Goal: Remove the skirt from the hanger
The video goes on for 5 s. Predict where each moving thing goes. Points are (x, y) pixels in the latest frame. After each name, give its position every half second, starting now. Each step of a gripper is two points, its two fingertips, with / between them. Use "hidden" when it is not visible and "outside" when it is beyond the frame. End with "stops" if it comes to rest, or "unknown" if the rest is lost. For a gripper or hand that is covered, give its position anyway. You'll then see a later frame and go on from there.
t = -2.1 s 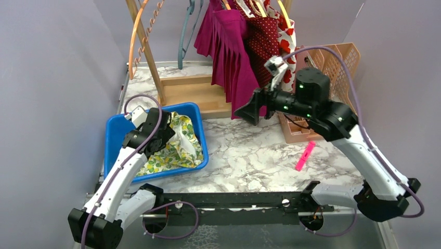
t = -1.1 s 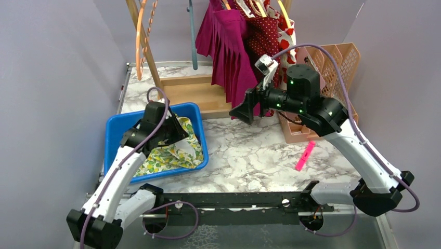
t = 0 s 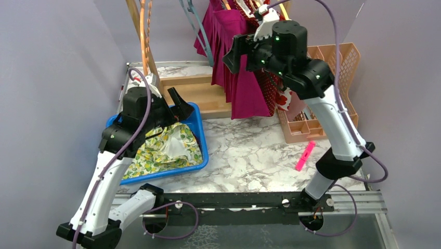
magenta pleated skirt: (233, 58) (233, 58) (231, 56) (230, 56) (232, 56) (264, 102) (270, 131) (270, 132) (270, 132) (270, 133) (276, 135)
orange clip hanger with metal hook: (225, 3) (225, 3) (220, 3) (220, 2) (227, 1) (240, 44) (249, 80) (250, 84) (251, 85) (249, 88) (249, 93)
robot's left gripper: (175, 114)/(193, 108) (171, 95)/(192, 95) (174, 89)/(195, 91) (173, 80)/(194, 84) (179, 79)/(200, 82) (233, 80)/(249, 89) (240, 72)/(258, 75) (242, 75)/(261, 77) (263, 74)/(278, 78) (268, 80)/(268, 81) (267, 75)/(268, 75)
robot's right gripper: (224, 57)/(245, 51) (227, 40)/(246, 35) (222, 32)/(227, 31) (223, 29)/(226, 29) (233, 25)/(236, 25) (258, 75)/(261, 74) (272, 108)/(274, 107) (276, 110)/(278, 109) (270, 112)/(272, 110) (271, 112)/(279, 106) (287, 101)/(301, 94)

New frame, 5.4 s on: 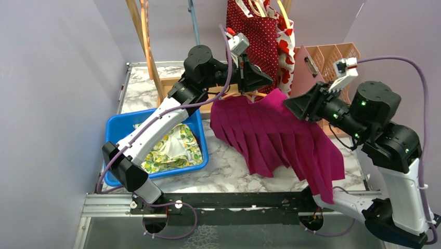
magenta pleated skirt: (280, 136) (259, 144) (258, 148) (269, 153) (265, 144) (260, 144) (257, 142) (256, 143) (256, 144) (257, 144) (260, 146)
orange clip hanger with metal hook: (248, 96) (249, 85) (255, 82) (260, 88) (251, 89) (248, 96) (246, 98) (245, 103) (247, 108) (249, 111) (250, 112)
robot's left gripper: (272, 78)/(272, 79) (276, 69)/(276, 69) (282, 70)/(283, 71) (285, 75)/(286, 76) (267, 73)/(269, 74) (262, 77)/(263, 78) (259, 79)/(260, 80) (237, 80)/(257, 92) (212, 99)/(231, 98) (210, 99)/(219, 97) (209, 103)/(209, 103)
robot's right gripper: (284, 100)/(290, 100) (256, 116)/(259, 114) (248, 129)/(248, 115) (255, 123)/(261, 116) (260, 125)/(276, 116) (261, 130)/(276, 120) (256, 122)/(263, 116) (266, 124)/(267, 122) (268, 127)/(270, 125) (273, 132)/(274, 130) (279, 134)/(281, 132)

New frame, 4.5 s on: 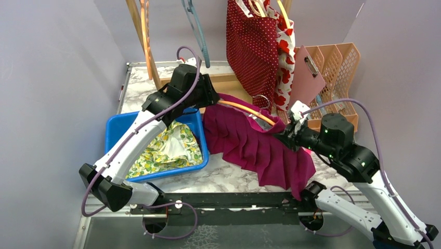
magenta pleated skirt: (257, 144) (260, 146) (260, 146) (259, 142) (254, 140) (258, 145) (258, 149) (263, 149) (265, 136) stops
orange clip hanger with metal hook: (249, 111) (250, 112) (251, 111) (249, 106) (245, 102) (243, 111) (241, 114) (245, 113) (248, 102) stops
robot's left gripper: (210, 99)/(219, 97) (209, 103)/(209, 103) (208, 103)/(208, 103) (204, 100)/(212, 97) (203, 91)/(219, 93) (226, 92)/(235, 107) (240, 111)/(240, 113) (239, 113)/(240, 113) (240, 101)/(240, 101) (238, 103)/(238, 104) (237, 106)/(238, 106)
robot's right gripper: (273, 132)/(274, 130) (279, 134)/(281, 132) (281, 134)/(283, 133) (276, 130)/(278, 128) (267, 125)/(269, 123) (265, 130)/(266, 128) (266, 130)/(267, 129) (273, 118)/(293, 107) (255, 101)/(272, 102) (260, 97)/(277, 100) (272, 100)/(272, 100)

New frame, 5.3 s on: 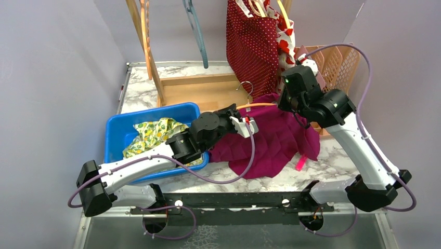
orange clip hanger with metal hook: (248, 105) (248, 105) (246, 105) (248, 103) (250, 101) (252, 99) (257, 96) (265, 89) (257, 98) (255, 102) (252, 102)
robot's left gripper: (235, 105)/(235, 105) (234, 107)/(234, 107) (231, 106)/(231, 106) (243, 104)/(243, 105) (244, 101)/(244, 101) (245, 103)/(245, 103) (244, 103)/(246, 106) (228, 90)/(248, 101) (222, 94)/(237, 94) (215, 97)/(225, 95) (213, 102)/(215, 102)
robot's right gripper: (282, 100)/(282, 100) (298, 101)/(298, 101) (278, 106)/(278, 106) (244, 118)/(244, 118) (258, 95)/(271, 93) (248, 82)/(257, 81) (252, 80)/(252, 80) (277, 84)/(277, 84) (270, 94)/(270, 93) (268, 96)/(268, 95) (268, 97)/(268, 97)

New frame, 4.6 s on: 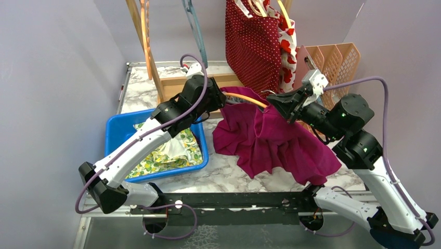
magenta pleated skirt: (273, 138) (272, 140) (272, 142) (265, 142) (258, 143) (252, 147) (250, 149) (251, 149) (251, 149) (249, 152) (248, 153)
orange clip hanger with metal hook: (254, 102) (251, 102) (250, 102) (249, 102) (247, 96) (242, 86) (242, 82) (244, 82) (245, 83) (237, 78) (243, 76)
robot's left gripper: (217, 99)/(225, 96) (213, 100)/(214, 100) (213, 105)/(213, 105) (210, 96)/(210, 96) (213, 102)/(213, 102) (231, 106)/(231, 106) (220, 92)/(235, 93) (248, 87)/(258, 85) (258, 81)/(262, 79) (263, 88)/(264, 88) (266, 90)/(266, 90)
robot's right gripper: (268, 96)/(268, 95) (269, 98)/(269, 98) (278, 92)/(279, 92) (285, 110)/(285, 110) (283, 105)/(283, 105) (272, 85)/(272, 85) (268, 81)/(268, 81) (265, 82)/(265, 82) (266, 86)/(266, 86) (270, 104)/(284, 91) (271, 101)/(290, 93)

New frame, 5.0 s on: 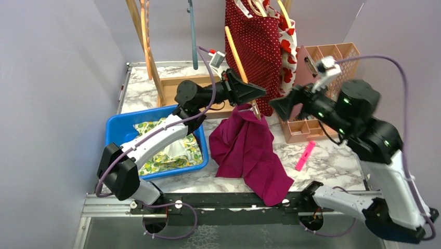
magenta pleated skirt: (248, 153) (249, 158) (249, 160) (248, 155) (247, 158) (249, 162) (248, 163) (248, 155) (247, 144) (245, 138) (249, 136)
orange clip hanger with metal hook: (243, 76) (242, 81) (238, 82) (233, 72) (223, 83) (218, 94) (218, 98) (218, 85) (218, 68) (220, 52) (216, 50)
robot's left gripper: (266, 90)/(266, 90) (263, 98)/(262, 99) (258, 105)/(258, 105) (262, 84)/(262, 84) (243, 84)/(244, 84) (237, 91)/(237, 91) (234, 89)/(234, 89) (240, 69)/(241, 69) (244, 60)/(245, 60) (247, 43)/(248, 44) (244, 42)/(244, 42)
robot's right gripper: (270, 100)/(290, 93) (252, 111)/(265, 101) (248, 112)/(263, 100) (255, 103)/(273, 93) (256, 117)/(267, 106) (242, 114)/(250, 105) (248, 138)/(253, 131) (258, 152)/(267, 146) (251, 135)/(262, 126) (257, 138)/(257, 138) (265, 134)/(266, 133)

